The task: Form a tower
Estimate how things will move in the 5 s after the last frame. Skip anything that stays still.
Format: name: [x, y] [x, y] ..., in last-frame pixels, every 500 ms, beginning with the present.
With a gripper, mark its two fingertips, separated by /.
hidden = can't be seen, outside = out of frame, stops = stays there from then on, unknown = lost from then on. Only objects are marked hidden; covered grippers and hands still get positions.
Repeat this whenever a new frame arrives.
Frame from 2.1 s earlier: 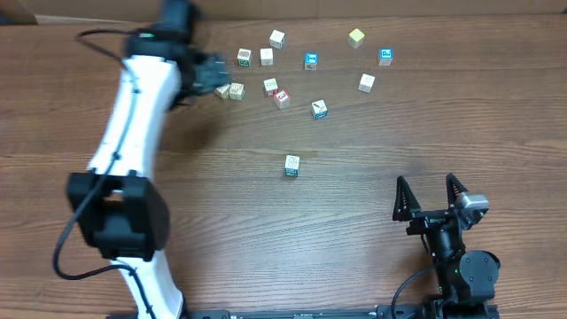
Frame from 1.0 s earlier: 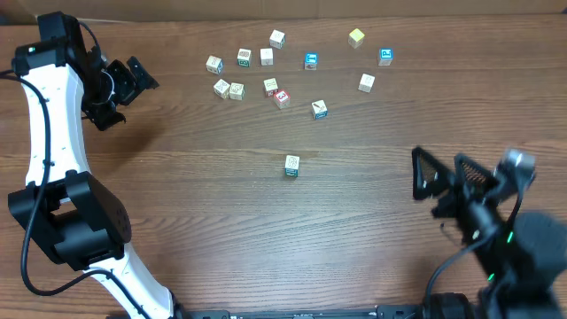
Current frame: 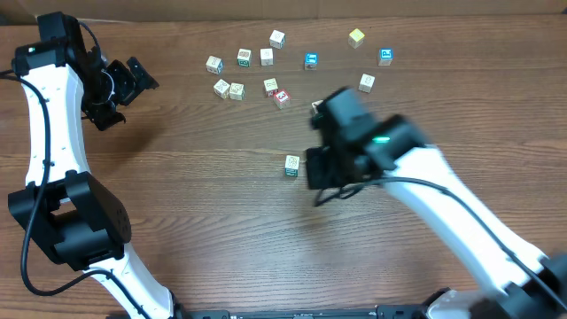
robot's right gripper: [311, 179]/[311, 179] [291, 192]/[291, 192] [296, 186]/[296, 186] [293, 183]/[293, 183] [293, 183]/[293, 183] [294, 180]/[294, 180] [293, 179]/[293, 179] [292, 178]/[293, 178] stops

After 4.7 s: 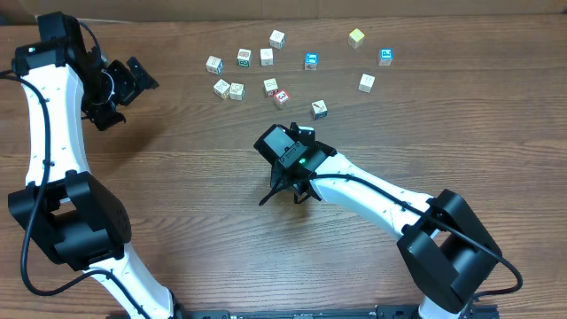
robot's right gripper: [292, 176]/[293, 176] [291, 175]/[292, 175] [291, 175]/[292, 175] [290, 174]/[292, 174] [287, 177]/[289, 178] [263, 148]/[301, 151] [277, 163]/[310, 167] [281, 167]/[303, 169] [289, 166]/[301, 167] stops

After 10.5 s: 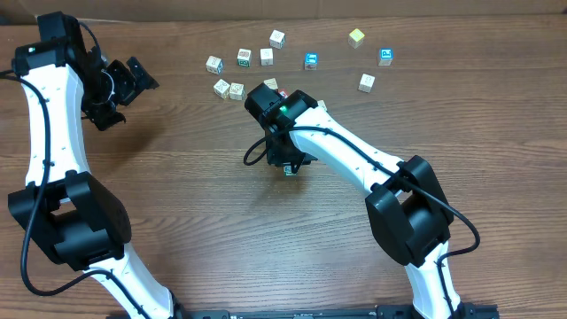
robot's right gripper: [288, 160]/[298, 158] [287, 160]/[299, 159] [284, 161]/[301, 159] [285, 161]/[300, 159] [286, 161]/[299, 159] [286, 161]/[299, 159] [278, 158]/[302, 154] [284, 89]/[313, 84] [331, 65]/[337, 65] [323, 101]/[328, 101] [335, 125]/[335, 125]

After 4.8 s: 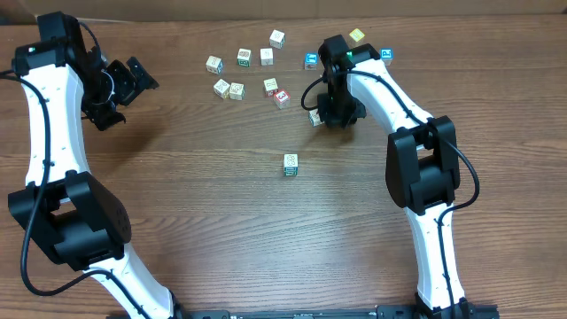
white block with blue X: [316, 117] [316, 117] [316, 117] [316, 117] [316, 117] [317, 117] [319, 116] [323, 115] [330, 113] stops
robot's right gripper: [331, 126]/[339, 125] [333, 115]/[333, 115] [327, 113]/[327, 113] [325, 111]/[325, 111] [333, 113]/[333, 113] [329, 114]/[329, 114] [322, 112]/[322, 112] [338, 113]/[339, 113] [338, 107]/[353, 108] [319, 98]/[338, 98] [318, 111]/[337, 110]

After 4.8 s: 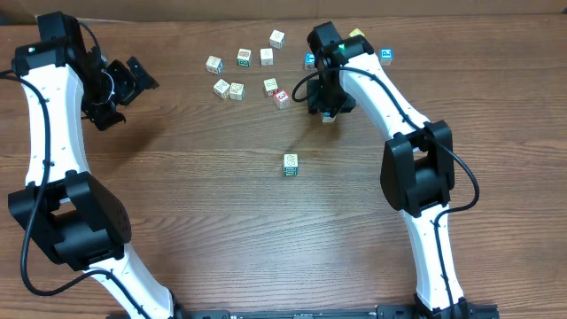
white block with blue X: [328, 113] [330, 114] [328, 113] hidden hidden hidden hidden [332, 126] [320, 126] hidden hidden
robot's right gripper: [315, 110]/[334, 109] [320, 114]/[338, 113] [325, 114]/[334, 114] [335, 96]/[345, 95] [332, 108]/[341, 107] [330, 135]/[346, 134] [333, 135]/[344, 135] [334, 109]/[344, 109] [303, 136]/[313, 136] [287, 148]/[297, 148] [289, 153]/[298, 153]

